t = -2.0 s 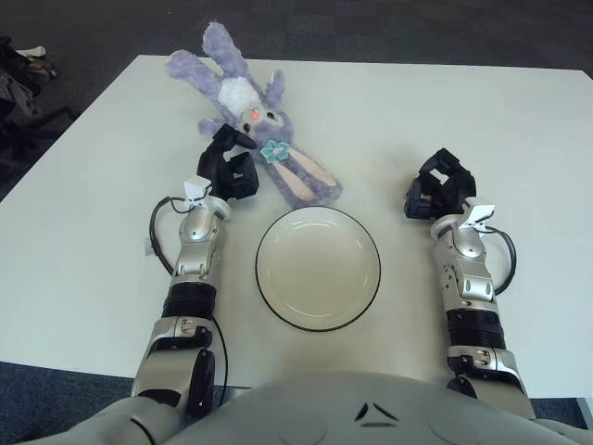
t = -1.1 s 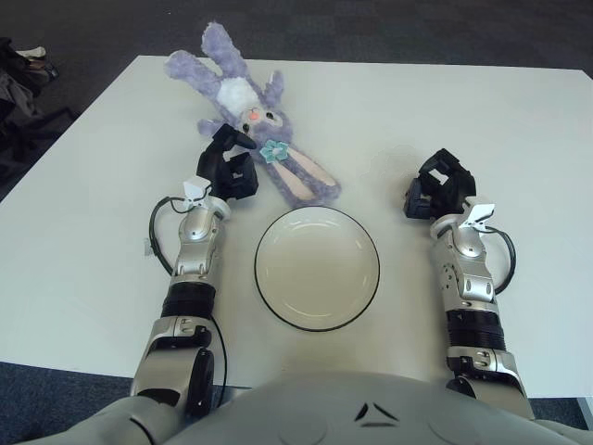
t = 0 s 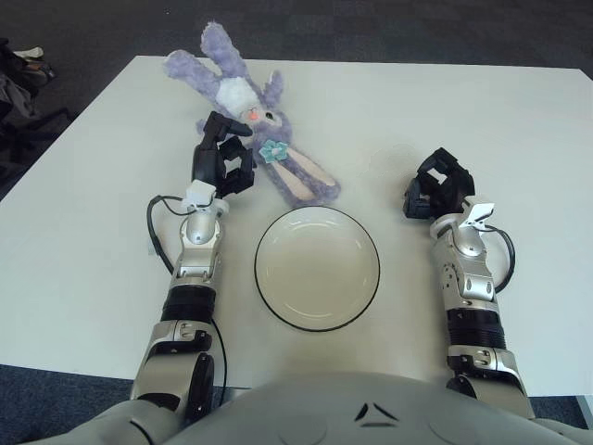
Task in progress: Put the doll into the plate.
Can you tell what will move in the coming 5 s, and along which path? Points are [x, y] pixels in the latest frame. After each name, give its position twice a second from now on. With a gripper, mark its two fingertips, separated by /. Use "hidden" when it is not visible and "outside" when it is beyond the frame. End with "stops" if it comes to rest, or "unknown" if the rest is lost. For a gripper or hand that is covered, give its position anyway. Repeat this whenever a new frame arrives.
left gripper: [248, 149]/[252, 133] [263, 161]/[255, 127] [264, 176]/[246, 120] [257, 184]/[241, 120] [250, 192]/[236, 121] [243, 184]/[232, 110] [239, 174]/[230, 95] [232, 161]/[232, 75] [225, 155]/[236, 66] [217, 150]/[237, 67] [209, 146]/[238, 70]

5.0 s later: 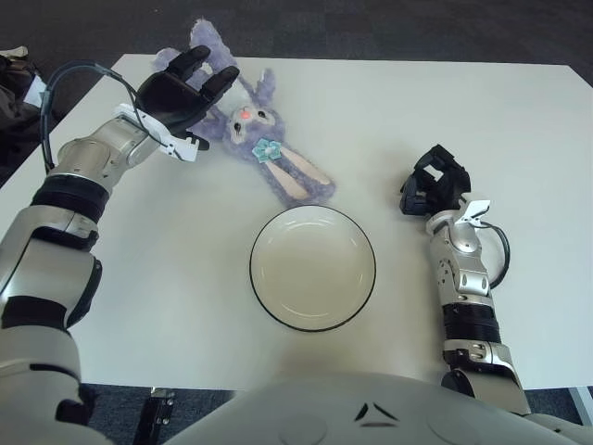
left gripper: [209, 146]/[238, 70] [213, 146]/[244, 73] [216, 146]/[251, 76] [224, 145]/[259, 76] [233, 141]/[268, 73] [236, 136]/[276, 72] [233, 138]/[272, 83] [229, 145]/[265, 105] [226, 148]/[262, 114] stops

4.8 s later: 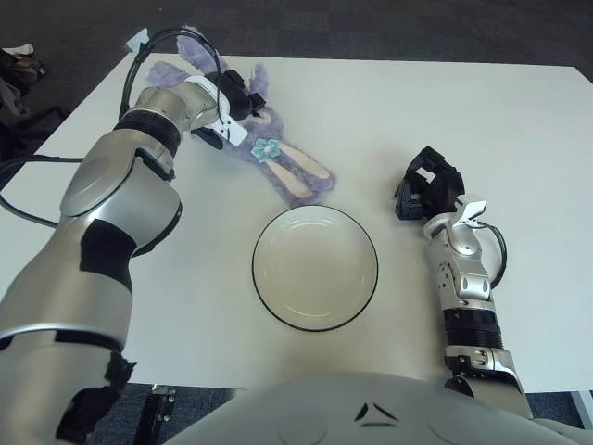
purple plush rabbit doll: [241, 117] [239, 118] [238, 118] [235, 120] [232, 124] [231, 127] [232, 129] stops
left gripper: [221, 148]/[259, 115] [221, 149]/[257, 115] [221, 150]/[255, 114] [225, 150]/[253, 113] [226, 148]/[252, 109] [226, 146]/[254, 107] [227, 146]/[255, 108] [228, 144]/[255, 106] [233, 139]/[250, 103] [236, 134]/[246, 102] [237, 133]/[244, 102]
right gripper: [405, 181]/[408, 172] [400, 185]/[401, 178] [396, 190]/[394, 183] stops

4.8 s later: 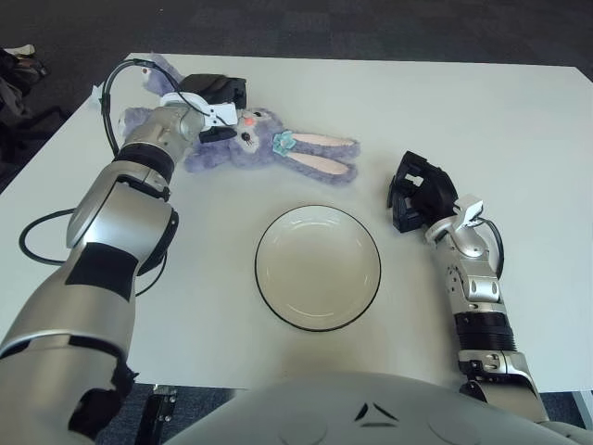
left gripper: [236, 133]/[245, 102] [237, 133]/[244, 102] [239, 133]/[243, 102] [244, 137]/[247, 104] [233, 148]/[250, 106] [229, 151]/[251, 108] [228, 154]/[248, 110] [228, 156]/[250, 113] [230, 159]/[251, 115] [232, 161]/[250, 117] [234, 162]/[250, 117]

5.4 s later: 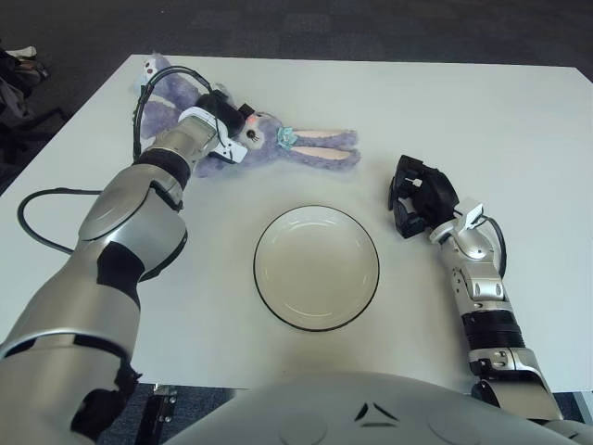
purple plush rabbit doll: [241, 130] [241, 130] [242, 130] [241, 131] [237, 130] [235, 125] [236, 113] [239, 105] [248, 107] [263, 125] [275, 146]
left gripper: [234, 162]/[251, 117] [233, 160]/[252, 115] [232, 160]/[252, 114] [231, 160]/[251, 114] [227, 156]/[248, 111] [225, 150]/[247, 103] [224, 140]/[252, 89] [223, 135]/[256, 78] [226, 135]/[265, 74] [236, 147]/[278, 85] [245, 161]/[287, 100]

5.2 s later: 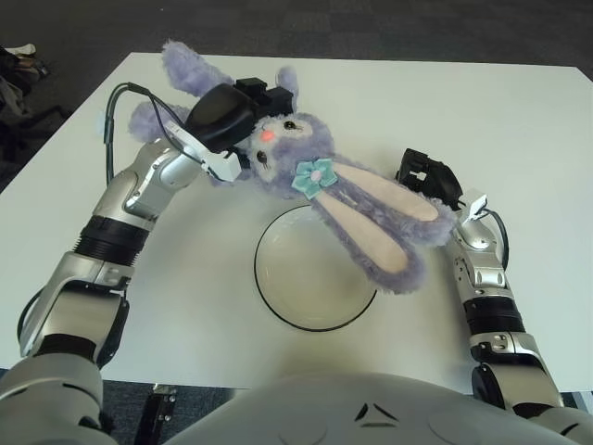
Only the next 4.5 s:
purple plush rabbit doll: [280, 155] [293, 185] [300, 216] [310, 235] [321, 244] [344, 259] [342, 250] [338, 238] [342, 226] [347, 220]
white plate with dark rim: [316, 269] [316, 269] [316, 269] [317, 269] [323, 277] [341, 296] stops
left gripper: [249, 167]/[290, 107] [254, 186]/[302, 126] [255, 212]/[310, 159] [261, 233]/[317, 181] [270, 242]/[328, 189] [291, 252]/[349, 196] [295, 244]/[349, 191] [296, 235]/[347, 184] [302, 224]/[352, 172] [307, 217]/[358, 165]

